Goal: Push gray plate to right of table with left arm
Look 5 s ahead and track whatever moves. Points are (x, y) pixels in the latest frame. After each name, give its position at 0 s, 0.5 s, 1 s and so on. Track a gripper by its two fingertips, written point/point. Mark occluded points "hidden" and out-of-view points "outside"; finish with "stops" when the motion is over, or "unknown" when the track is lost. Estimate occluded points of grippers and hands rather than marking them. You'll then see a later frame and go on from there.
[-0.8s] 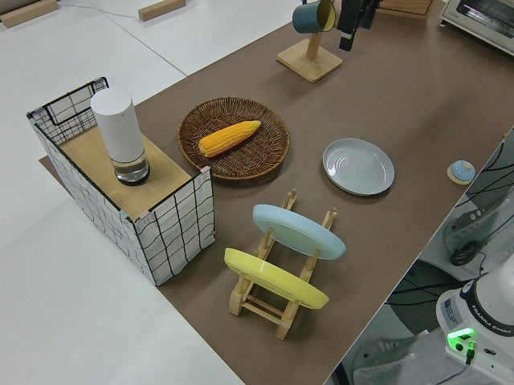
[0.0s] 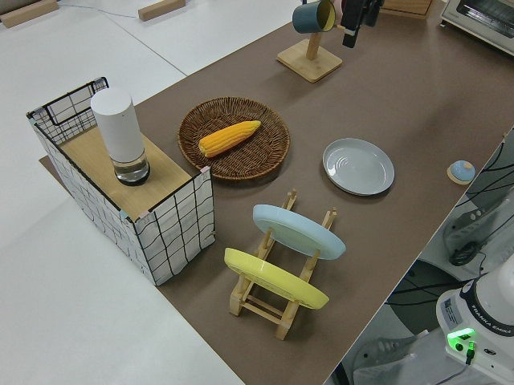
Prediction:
gray plate: (358, 167) (358, 167) (358, 167) (358, 167) (358, 167) (358, 167) (358, 167) (358, 167) (358, 167) (362, 162) (367, 157)
black robot gripper: (348, 47)/(350, 45) (341, 67)/(344, 65) (335, 88)/(337, 86) (331, 113)/(333, 111) (334, 147)/(336, 145) (337, 177)/(339, 174) (340, 195)/(342, 193) (341, 196)/(343, 193) (341, 197)/(344, 194) (347, 190)/(349, 187) (353, 183)/(355, 179)

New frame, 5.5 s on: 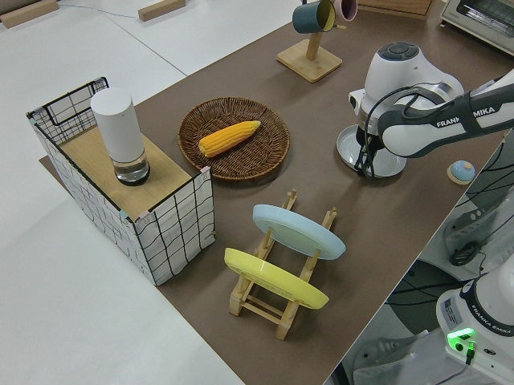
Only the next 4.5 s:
gray plate: (372, 151) (391, 137) (406, 125) (414, 114) (420, 105) (425, 100) (429, 94) stops
black robot gripper: (359, 174)/(361, 171) (384, 161)/(386, 158) (402, 148)/(405, 146) (412, 138)/(414, 136) (420, 129)/(423, 127) (425, 124)/(427, 121) (429, 118)/(431, 116) (414, 114)/(416, 111) (387, 109)/(389, 107) (359, 105)/(362, 103)

